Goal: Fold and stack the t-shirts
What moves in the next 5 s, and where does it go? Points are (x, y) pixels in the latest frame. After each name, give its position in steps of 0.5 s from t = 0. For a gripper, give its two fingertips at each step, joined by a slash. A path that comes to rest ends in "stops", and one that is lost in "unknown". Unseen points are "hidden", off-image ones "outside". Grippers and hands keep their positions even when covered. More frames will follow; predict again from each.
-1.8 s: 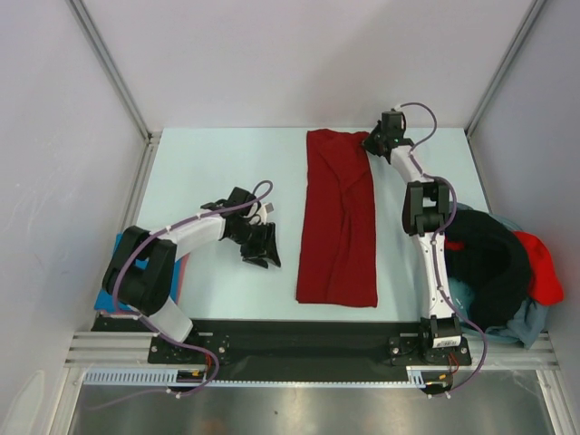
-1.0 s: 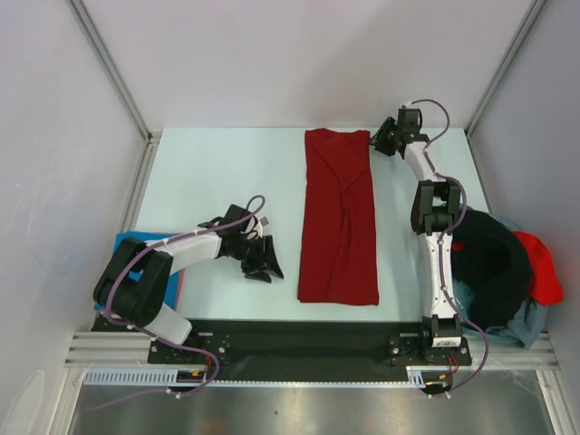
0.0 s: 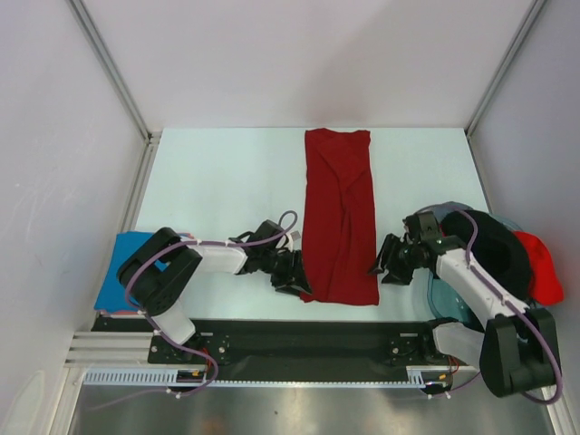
dark red t-shirt: (339, 220) (339, 220) (340, 220) (342, 221) (342, 217) (342, 203) (341, 193) (341, 187) stops
robot's left gripper: (303, 295)/(311, 293) (306, 296)/(311, 295) (304, 296)/(305, 296) (298, 297)/(308, 294) (310, 300)/(311, 300) (315, 272)/(315, 272) (311, 214)/(311, 214) (313, 200)/(313, 200) (310, 196)/(310, 196) (311, 195)/(313, 194) (287, 187)/(295, 183)
robot's right gripper: (369, 273)/(381, 280) (370, 292)/(384, 300) (379, 298)/(379, 298) (387, 299)/(387, 299) (386, 299)/(386, 299) (384, 261)/(384, 261) (382, 208)/(382, 208) (378, 192)/(378, 192) (376, 188)/(376, 188) (380, 187)/(380, 187) (383, 179)/(390, 183)

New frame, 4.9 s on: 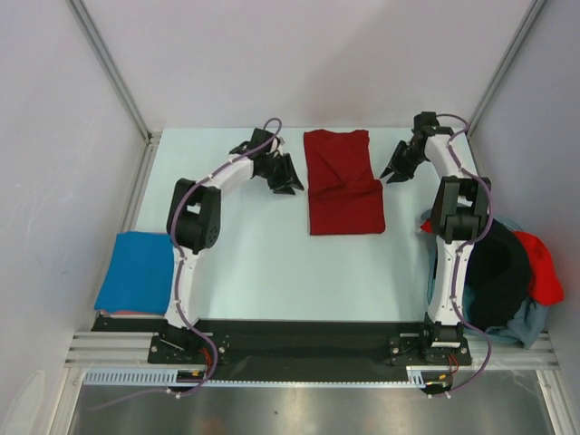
dark red t-shirt: (343, 184) (342, 183) (341, 182) (340, 181) (340, 181) (340, 181) (338, 184) (331, 201) (327, 213) (325, 217) (325, 217)
robot's left gripper: (295, 192)/(303, 189) (279, 205)/(286, 202) (280, 218)/(290, 214) (304, 219)/(316, 215) (310, 223)/(319, 219) (317, 227)/(318, 226) (314, 230)/(314, 230) (302, 246)/(302, 246) (274, 265)/(284, 263) (286, 215)/(295, 213) (289, 217)/(296, 215)
robot's right gripper: (382, 178)/(387, 182) (358, 191)/(362, 193) (348, 180)/(351, 181) (375, 194)/(388, 202) (373, 214)/(383, 220) (375, 219)/(386, 225) (374, 223)/(382, 227) (373, 246)/(373, 246) (361, 266)/(366, 268) (364, 222)/(372, 226) (363, 220)/(370, 224)

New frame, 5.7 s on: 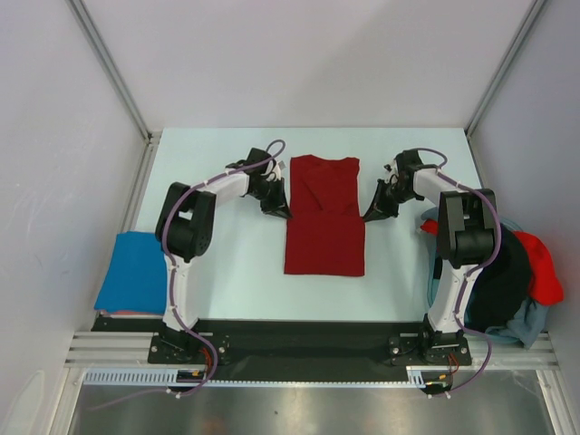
dark red t-shirt: (325, 217) (324, 217) (324, 217) (324, 217) (324, 218) (324, 218) (324, 218) (323, 221) (321, 227) (319, 232) (317, 218)
robot's left gripper: (291, 217)/(291, 217) (288, 216)/(288, 216) (275, 216)/(284, 214) (306, 234)/(310, 234) (305, 264)/(307, 263) (280, 270)/(294, 264) (279, 278)/(285, 265) (284, 274)/(287, 265) (286, 271)/(286, 271) (279, 292)/(279, 292) (276, 245)/(276, 245)
robot's right gripper: (365, 220)/(365, 220) (364, 216)/(364, 216) (366, 215)/(373, 218) (332, 231)/(334, 232) (340, 275)/(341, 276) (357, 260)/(367, 268) (360, 269)/(366, 281) (358, 263)/(362, 274) (359, 271)/(359, 272) (363, 286)/(363, 286) (361, 252)/(361, 252)

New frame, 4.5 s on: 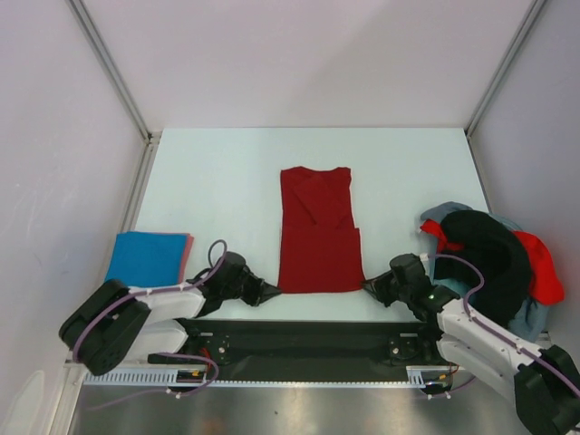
dark red t-shirt: (319, 233) (317, 219) (316, 207) (314, 202) (314, 198) stops
robot's left gripper: (280, 289)/(280, 289) (276, 255)/(276, 255) (275, 200)/(275, 200) (272, 179)/(272, 179) (277, 168)/(277, 168) (278, 167)/(278, 167) (266, 158)/(271, 155) (296, 172)/(300, 169) (290, 165)/(294, 162) (323, 182)/(328, 179) (313, 193)/(318, 191)
robot's right gripper: (362, 284)/(362, 284) (362, 263)/(362, 263) (357, 200)/(357, 200) (350, 179)/(350, 179) (350, 169)/(350, 169) (349, 168)/(349, 168) (361, 152)/(366, 159) (322, 160)/(324, 163) (342, 167)/(343, 170) (336, 199)/(338, 201) (344, 207)/(345, 209)

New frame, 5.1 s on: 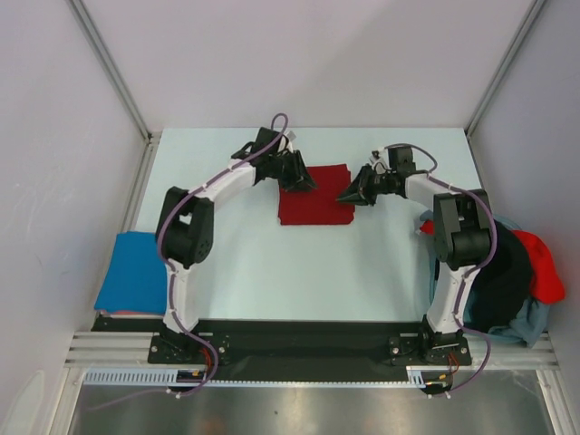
robot's left gripper: (311, 190)/(316, 188) (290, 219)/(294, 216) (284, 206)/(289, 203) (265, 213)/(272, 208) (251, 225)/(259, 217) (221, 241)/(229, 231) (211, 254)/(219, 242) (220, 239)/(228, 225) (257, 223)/(264, 208) (279, 214)/(284, 198) (286, 207)/(291, 191)
robot's right gripper: (338, 199)/(339, 201) (342, 202)/(343, 204) (332, 172)/(333, 175) (346, 168)/(348, 172) (330, 170)/(342, 173) (296, 251)/(307, 229) (297, 238)/(296, 222) (299, 216)/(299, 216) (303, 211)/(303, 211) (307, 208)/(307, 208) (310, 211)/(310, 211)

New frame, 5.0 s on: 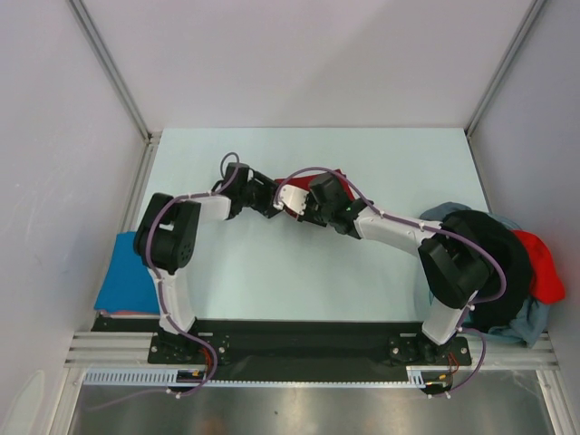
dark red t-shirt: (315, 194) (315, 194) (315, 194) (316, 201) (271, 191) (226, 207) (182, 211) (166, 216) (159, 221) (156, 234) (156, 236)
robot's left gripper: (286, 206)/(291, 190) (286, 213)/(293, 189) (294, 208)/(299, 187) (296, 192)/(296, 192) (260, 169)/(260, 169) (205, 180)/(205, 180) (168, 181)/(168, 181) (143, 186)/(143, 186) (135, 193)/(135, 193) (128, 213)/(128, 213) (123, 228)/(123, 228)
robot's right gripper: (310, 211)/(310, 211) (310, 211)/(310, 211) (310, 211)/(310, 211) (307, 227)/(309, 223) (318, 235)/(330, 217) (317, 236)/(329, 218) (316, 239)/(327, 222) (315, 241)/(325, 223) (315, 242)/(325, 224) (313, 245)/(323, 227) (313, 246)/(323, 228)

